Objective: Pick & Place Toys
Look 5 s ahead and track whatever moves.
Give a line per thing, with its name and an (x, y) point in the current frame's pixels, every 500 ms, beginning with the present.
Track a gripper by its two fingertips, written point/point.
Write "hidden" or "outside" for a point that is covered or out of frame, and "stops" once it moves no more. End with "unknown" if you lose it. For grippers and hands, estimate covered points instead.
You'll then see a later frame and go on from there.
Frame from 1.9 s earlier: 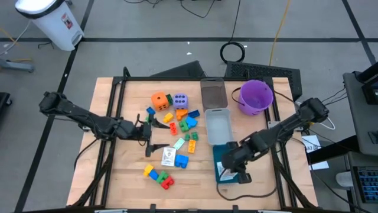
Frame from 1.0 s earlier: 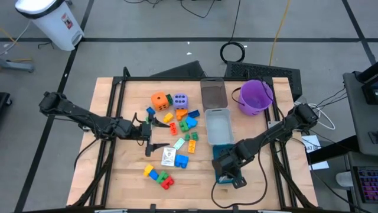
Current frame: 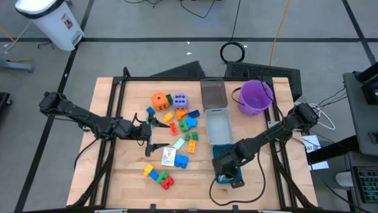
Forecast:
white card box: (169, 156) (169, 156) (169, 156) (169, 156) (169, 156) (169, 156) (169, 156) (169, 156) (162, 152) hidden hidden
robot's left gripper: (171, 128)/(170, 144) (171, 128)/(170, 144) (171, 128)/(170, 144) (171, 128)/(170, 144) (171, 128)/(170, 144) (176, 129)/(177, 143) (171, 145)/(172, 160) (169, 160)/(171, 174) (152, 153)/(158, 164) (143, 143)/(149, 155) (137, 145)/(142, 157)
robot's right gripper: (227, 176)/(227, 173) (224, 172)/(221, 163) (222, 164)/(220, 155) (219, 159)/(218, 151) (222, 155)/(221, 148) (228, 157)/(226, 151) stops

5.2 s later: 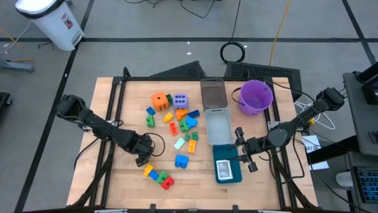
white card box: hidden hidden (161, 146) (175, 164) (179, 169) (178, 170) (184, 172) (213, 157) (222, 168) (225, 172) (224, 171)
robot's left gripper: (137, 145)/(142, 157) (140, 146)/(145, 156) (153, 143)/(156, 154) (178, 163)/(176, 175) (178, 168)/(175, 180) (177, 168)/(174, 180) (177, 167)/(173, 181) (182, 151)/(182, 167) (183, 145)/(184, 161) stops
robot's right gripper: (227, 158)/(225, 152) (227, 158)/(225, 152) (226, 159)/(224, 153) (213, 156)/(212, 150) (190, 170)/(188, 157) (182, 171)/(180, 164) (190, 166)/(190, 165) (221, 158)/(220, 157) (234, 173)/(234, 172) (229, 173)/(229, 170) (229, 171)/(227, 164)

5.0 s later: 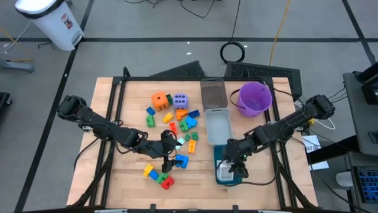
green arch block: (162, 177) (162, 177) (162, 177) (162, 176) (164, 174) (165, 172) (167, 161) (168, 157) stops
yellow block: (148, 170) (148, 170) (148, 170) (148, 170) (148, 169) (148, 168) hidden (146, 165) (145, 159) (145, 157) hidden
small blue block: (154, 175) (154, 175) (154, 175) (154, 174) (154, 173) (154, 172) (156, 161) (157, 157) (157, 157) (157, 157) hidden
red arch block: (167, 183) (167, 183) (167, 183) (168, 182) (171, 181) (173, 179) (174, 179) (174, 179) (174, 179) (175, 178) (176, 177)
robot's left gripper: (183, 145)/(184, 161) (183, 145)/(184, 161) (186, 145)/(187, 161) (186, 152)/(185, 168) (162, 184)/(159, 201) (161, 187)/(159, 202) (162, 168)/(162, 183) (148, 181)/(148, 197) (156, 172)/(159, 187) (168, 189)/(167, 204) (167, 164)/(170, 179)
robot's right gripper: (229, 171)/(227, 164) (223, 156)/(221, 148) (214, 150)/(213, 142) (222, 154)/(220, 147) stops

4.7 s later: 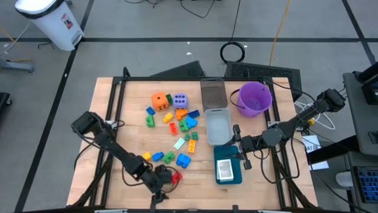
green arch block: (168, 157) (168, 157) (168, 157) (169, 158) (170, 159) (170, 159) (172, 155) (183, 142) (192, 132) (196, 136) (198, 130)
robot's left gripper: (170, 183)/(169, 199) (166, 157)/(169, 172) (163, 151)/(168, 165) (165, 150)/(170, 164) (168, 154)/(171, 162) (168, 154)/(170, 161) (169, 153)/(171, 160) (185, 138)/(186, 147) (193, 127)/(194, 135) (198, 132)/(198, 140) (199, 126)/(199, 135)
robot's right gripper: (222, 155)/(220, 148) (222, 155)/(220, 148) (222, 155)/(220, 148) (222, 155)/(220, 148) (222, 155)/(220, 148) (222, 155)/(220, 148) (222, 155)/(220, 148) (222, 155)/(220, 148) (216, 146)/(216, 140) (208, 131)/(209, 119) (200, 136)/(199, 122)

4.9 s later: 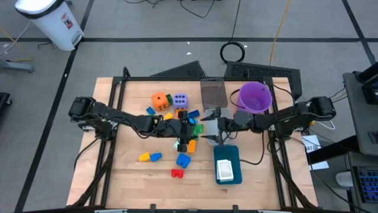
green arch block: (198, 130) (197, 131) (203, 128) (210, 124) (215, 123) (217, 126) (214, 135) (217, 135) stops
robot's left gripper: (199, 127)/(199, 136) (199, 129)/(198, 138) (199, 128)/(199, 139) (193, 123)/(193, 134) (189, 110)/(191, 120) (185, 103)/(187, 112) (185, 104)/(187, 112) (179, 115)/(182, 123) (173, 125)/(178, 130) (173, 128)/(178, 133) (173, 133)/(175, 140)
robot's right gripper: (201, 136)/(200, 122) (198, 135)/(197, 124) (199, 133)/(198, 127) (210, 128)/(210, 122) (216, 124)/(217, 119) (216, 126)/(217, 119) (214, 126)/(216, 116) stops

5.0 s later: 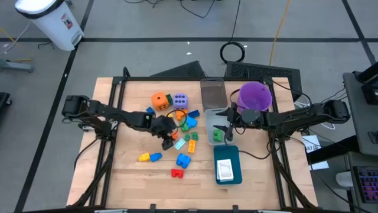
red-orange studded brick: (174, 134) (175, 138) (175, 137) (187, 131) (192, 134) (194, 136) (200, 133) (208, 128) (217, 123) (213, 124) (213, 123)
robot's left gripper: (173, 132)/(175, 140) (171, 135)/(175, 143) (172, 135)/(173, 140) (182, 131)/(183, 134) (192, 134)/(193, 138) (192, 135)/(193, 139) (193, 137)/(193, 142) (185, 131)/(186, 139) (178, 122)/(180, 128) stops
robot's right gripper: (214, 125)/(216, 115) (214, 125)/(216, 115) (214, 124)/(216, 115) (211, 125)/(213, 115) (203, 139)/(202, 129) (195, 140)/(194, 132) (196, 136)/(195, 134) (207, 130)/(207, 127) (218, 124)/(219, 121) (214, 123)/(216, 116) (210, 126)/(212, 115)

